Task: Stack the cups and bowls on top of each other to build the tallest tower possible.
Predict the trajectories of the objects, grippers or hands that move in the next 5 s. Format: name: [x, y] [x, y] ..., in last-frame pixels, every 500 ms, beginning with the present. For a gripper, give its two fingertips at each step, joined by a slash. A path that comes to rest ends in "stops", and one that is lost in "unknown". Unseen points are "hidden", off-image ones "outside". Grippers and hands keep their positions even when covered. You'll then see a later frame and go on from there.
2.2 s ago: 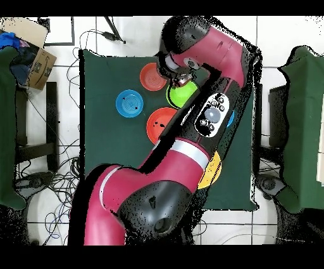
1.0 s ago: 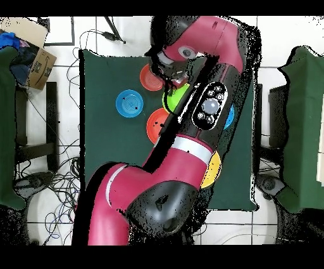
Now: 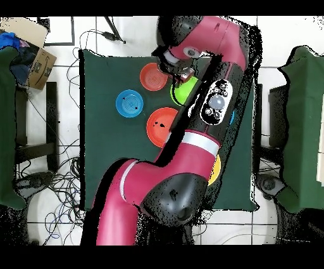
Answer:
gripper: [177, 83]/[177, 83] [177, 81]/[177, 81] [176, 77]/[176, 77] [175, 77]/[175, 77] [175, 77]/[175, 77] [175, 77]/[175, 77] [176, 78]/[176, 78] [175, 80]/[175, 80] [174, 80]/[174, 80] [178, 83]/[178, 83] [180, 84]/[180, 84]

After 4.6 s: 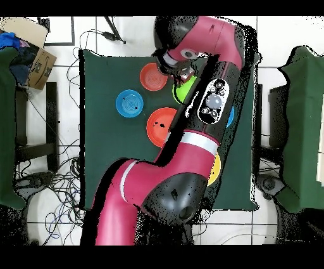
green bowl: [188, 90] [189, 90] [189, 91] [188, 91] [187, 92] [184, 94] [180, 98] [177, 102] [176, 104] [180, 98] [182, 93]
gripper: [179, 83]/[179, 83] [180, 85]/[180, 85] [179, 85]/[179, 85] [178, 85]/[178, 85] [177, 85]/[177, 85] [174, 87]/[174, 87] [170, 91]/[170, 91] [167, 95]/[167, 95] [169, 95]/[169, 95] [172, 89]/[172, 89] [175, 82]/[175, 82]

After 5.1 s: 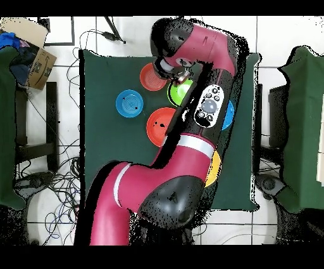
green bowl: [183, 92] [182, 92] [180, 90] [180, 90] [184, 93] [186, 94] [185, 95] [183, 98] [182, 102] stops
gripper: [175, 82]/[175, 82] [176, 81]/[176, 81] [172, 79]/[172, 79] [172, 79]/[172, 79] [177, 83]/[177, 83] [179, 84]/[179, 84] [176, 85]/[177, 85] [174, 89]/[174, 89] [173, 92]/[173, 92] stops

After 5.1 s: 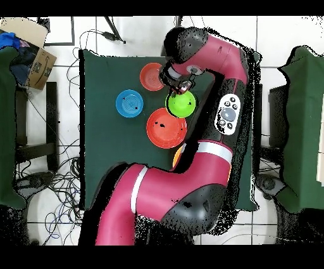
green bowl: [181, 104] [181, 104] [186, 99] [188, 94] stops
gripper: [173, 93]/[173, 93] [174, 93]/[174, 93] [179, 89]/[179, 89] [178, 83]/[186, 89] [178, 83]/[186, 89] [177, 82]/[185, 89] [178, 80]/[186, 87] [180, 72]/[189, 79] [181, 61]/[190, 69] [171, 53]/[181, 62] [160, 45]/[170, 54]

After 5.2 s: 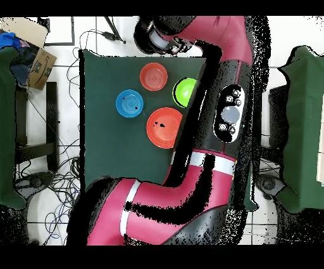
gripper: [158, 39]/[168, 48] [158, 30]/[168, 39] [162, 37]/[171, 45] [161, 41]/[170, 49] [157, 50]/[166, 58] [144, 57]/[153, 64] [136, 61]/[145, 68] [143, 72]/[151, 79] [145, 88]/[153, 94] [145, 98]/[153, 104] [139, 102]/[146, 108]

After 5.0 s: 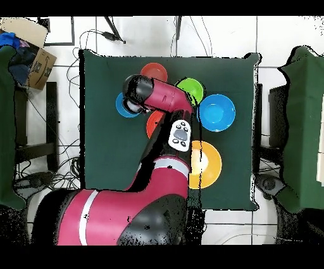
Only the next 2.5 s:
gripper: [139, 102]/[146, 108] [130, 109]/[137, 115] [129, 113]/[136, 118] [130, 114]/[138, 119] [133, 113]/[140, 118] [135, 113]/[138, 115]

